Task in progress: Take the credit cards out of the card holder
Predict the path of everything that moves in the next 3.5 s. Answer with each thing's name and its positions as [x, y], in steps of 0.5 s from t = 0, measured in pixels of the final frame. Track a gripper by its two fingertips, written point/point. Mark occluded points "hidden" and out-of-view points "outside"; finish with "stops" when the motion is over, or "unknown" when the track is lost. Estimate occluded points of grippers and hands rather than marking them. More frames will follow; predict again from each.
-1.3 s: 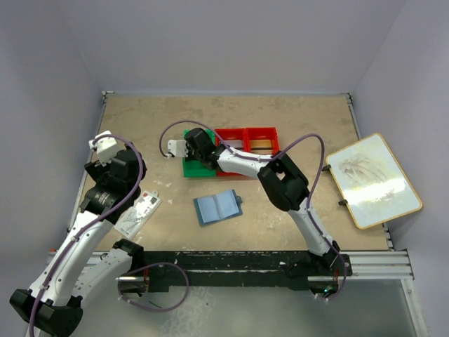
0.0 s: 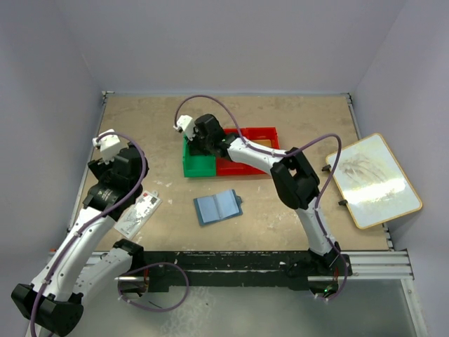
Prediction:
robot's left gripper: [108, 171]/[134, 159] [108, 171]/[133, 159] [108, 171]/[133, 159] [108, 171]/[133, 159] [108, 171]/[133, 159] [107, 172]/[132, 159] [105, 172]/[130, 159] [101, 166]/[127, 151]
robot's right gripper: [198, 146]/[198, 145] [196, 156]/[196, 156] [196, 155]/[196, 155] [198, 152]/[198, 152] [191, 141]/[195, 138] [246, 126]/[273, 121] [303, 134]/[329, 138] [320, 124]/[350, 123]

